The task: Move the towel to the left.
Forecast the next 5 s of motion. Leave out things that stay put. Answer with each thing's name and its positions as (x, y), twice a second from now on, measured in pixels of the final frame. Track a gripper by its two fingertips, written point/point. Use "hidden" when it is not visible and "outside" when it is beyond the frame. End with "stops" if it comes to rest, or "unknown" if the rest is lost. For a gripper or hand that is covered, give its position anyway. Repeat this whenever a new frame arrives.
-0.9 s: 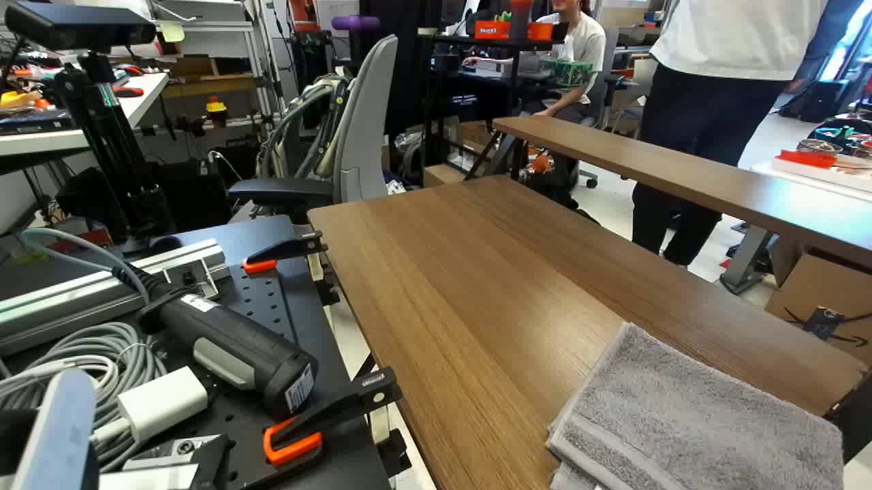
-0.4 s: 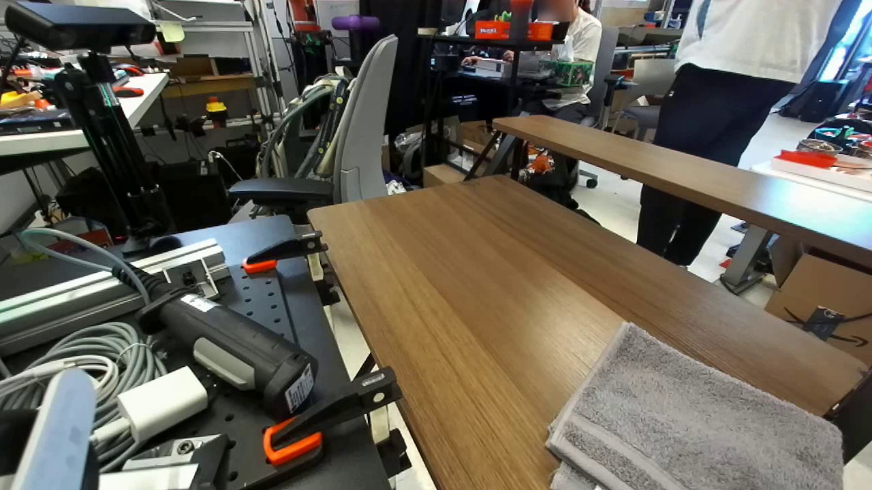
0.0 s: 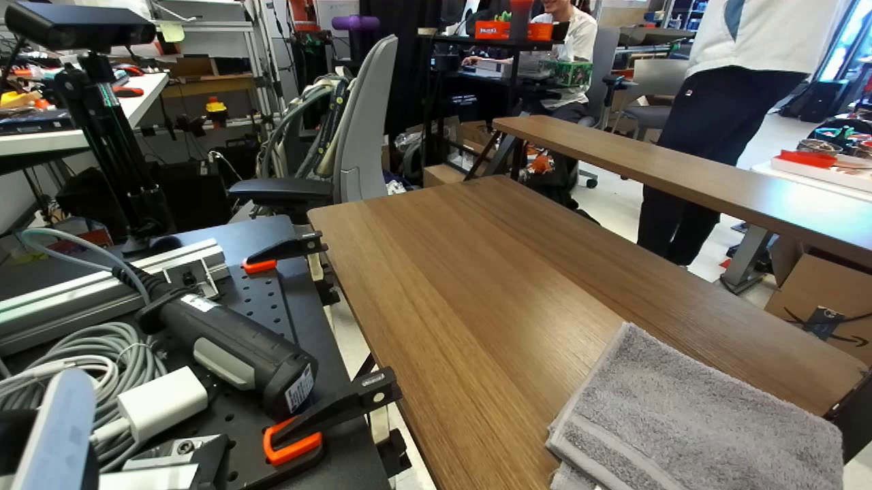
gray folded towel: (700, 438) (700, 438) (700, 438) (700, 438) (700, 438) (700, 438) (700, 438) (699, 437) (667, 414) (599, 351) (522, 278)
gripper: outside outside outside outside (578, 92)/(507, 94) (719, 242)/(610, 201) outside/(675, 374) outside/(656, 441) (655, 481)/(597, 390) (581, 387)/(544, 328) (511, 310)/(485, 273)

